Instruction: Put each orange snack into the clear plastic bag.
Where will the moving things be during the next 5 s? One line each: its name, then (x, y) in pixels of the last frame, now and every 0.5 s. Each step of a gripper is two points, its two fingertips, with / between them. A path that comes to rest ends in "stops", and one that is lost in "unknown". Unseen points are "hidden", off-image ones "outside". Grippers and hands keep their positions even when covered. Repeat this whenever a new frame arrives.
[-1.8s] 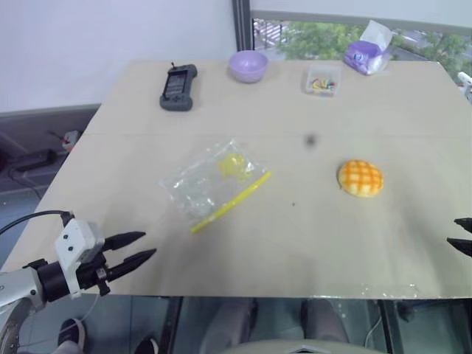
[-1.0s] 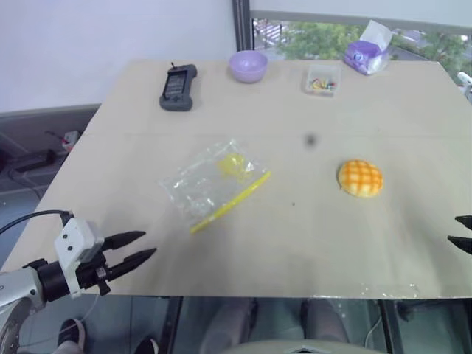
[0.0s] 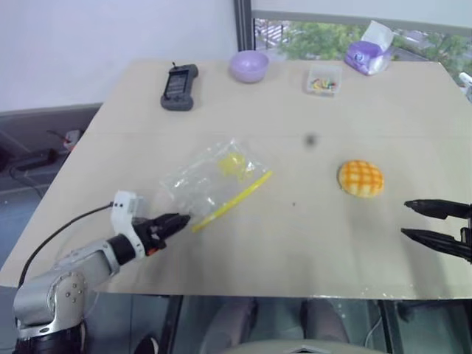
clear plastic bag with yellow zipper: (215, 184) (225, 179) (231, 175) (240, 168) (252, 159) (258, 156) (255, 157) (254, 157) (258, 153) (264, 145) (252, 146)
round orange waffle-patterned bun: (361, 178) (362, 179) (363, 179) (362, 179) (360, 178) (359, 177) (356, 175) (354, 175) (351, 174) (349, 173) (344, 172)
left gripper: (181, 215)/(191, 217) (199, 197)/(204, 197) (205, 191)/(208, 192) (216, 180)/(217, 181) (234, 164)/(236, 165) (247, 158)/(249, 159) (249, 160)/(251, 161) (248, 163)/(250, 165) (236, 152)/(243, 157) (218, 131)/(232, 141) (235, 142)/(247, 158)
right gripper: (404, 203)/(400, 229) (405, 200)/(400, 226) (405, 200)/(400, 225) (387, 194)/(379, 217) (343, 178)/(334, 198) (305, 161)/(297, 178) (293, 153)/(286, 169) (289, 157)/(288, 163) (284, 153)/(286, 156) (279, 144)/(280, 147) (266, 143)/(267, 146)

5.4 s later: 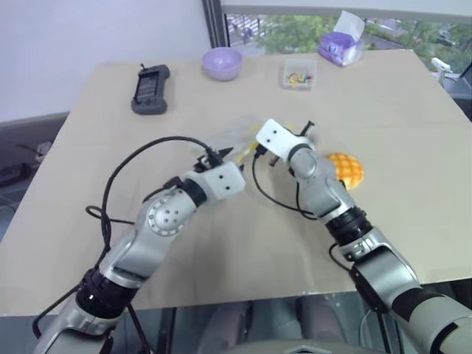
clear plastic bag with yellow zipper: (243, 143) (241, 143) (239, 143) (241, 144) (244, 142) (248, 144) (253, 149) (258, 155) (258, 151) (257, 148) (257, 146)
left gripper: (234, 148)/(244, 165) (235, 151)/(240, 160) (236, 152)/(238, 155) (235, 156)/(237, 159) (237, 159)/(239, 162) (242, 161)/(244, 164) (248, 163)/(250, 166) (254, 165)/(255, 168) (250, 162)/(251, 165) (244, 158)/(246, 161) (241, 157)/(243, 160)
right gripper: (260, 140)/(261, 143) (259, 140)/(260, 143) (258, 142)/(259, 145) (274, 142)/(269, 150) (272, 146)/(268, 152) (268, 152)/(266, 155) (274, 157)/(273, 160) (280, 161)/(280, 165) (304, 146)/(291, 163) (327, 138)/(310, 155) (349, 148)/(327, 163)

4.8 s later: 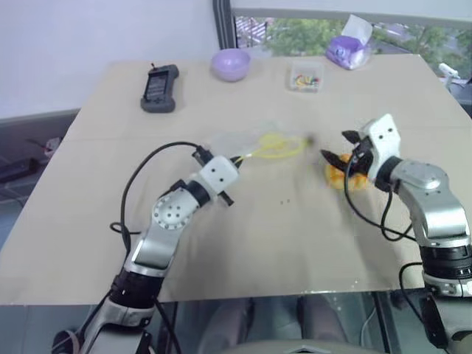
clear plastic bag with yellow zipper: (257, 146) (257, 146) (257, 147) (260, 147) (266, 154) (271, 160) (277, 162) (279, 164) (280, 165) (280, 165) (282, 162)
round orange waffle-patterned bun: (347, 173) (352, 175) (344, 177) (303, 173) (298, 170) (294, 167) (287, 166) (283, 167) (281, 167) (279, 167) (281, 162)
left gripper: (241, 156)/(243, 159) (241, 157)/(243, 160) (242, 157)/(244, 160) (246, 159)/(247, 162) (256, 167)/(257, 170) (265, 174)/(266, 178) (271, 172)/(272, 176) (273, 171)/(274, 174) (275, 169)/(276, 173) (273, 169)/(275, 173) (271, 166)/(273, 170)
right gripper: (341, 133)/(321, 150) (356, 165)/(335, 176) (341, 171)/(336, 176) (303, 165)/(296, 173) (299, 161)/(293, 170) (294, 158)/(289, 167) (296, 158)/(289, 169) (300, 158)/(290, 172) (310, 161)/(300, 178) (316, 157)/(308, 176) (320, 151)/(314, 167)

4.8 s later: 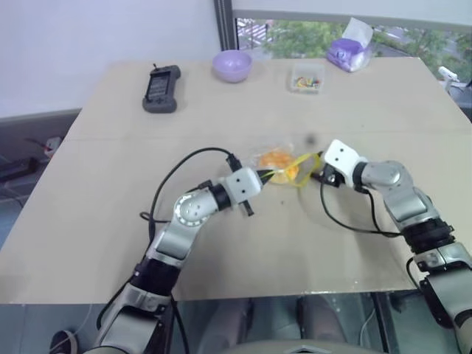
clear plastic bag with yellow zipper: (280, 165) (286, 156) (294, 148) (303, 141) stops
round orange waffle-patterned bun: (278, 166) (286, 156) (295, 150) (303, 148) stops
left gripper: (273, 170)/(274, 173) (269, 160)/(270, 164) (268, 148)/(270, 152) (270, 134)/(272, 138) (273, 132)/(275, 136) stops
right gripper: (318, 153)/(310, 175) (324, 147)/(320, 156) (330, 139)/(327, 148) (336, 131)/(330, 149) (307, 118)/(301, 139) (291, 117)/(288, 138) (279, 116)/(278, 136) (279, 124)/(279, 134) (276, 125)/(277, 138) (274, 125)/(276, 140) (277, 128)/(279, 134)

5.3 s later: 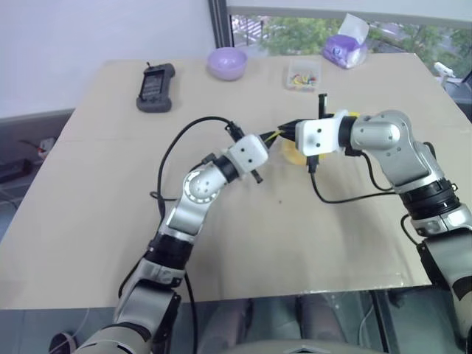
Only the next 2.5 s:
clear plastic bag with yellow zipper: (305, 139) (303, 140) (302, 138) (302, 137) (306, 117) (296, 174)
round orange waffle-patterned bun: (303, 148) (302, 148) (302, 146) (302, 146) (305, 122) (298, 164)
left gripper: (276, 131)/(278, 134) (268, 123)/(270, 127) (263, 117)/(265, 122) (263, 114)/(265, 118) (265, 105)/(269, 114) (255, 190)/(262, 210)
right gripper: (278, 128)/(280, 133) (298, 121)/(299, 127) (320, 117)/(320, 123) (341, 114)/(341, 120) (348, 101)/(345, 112) (337, 195)/(333, 215)

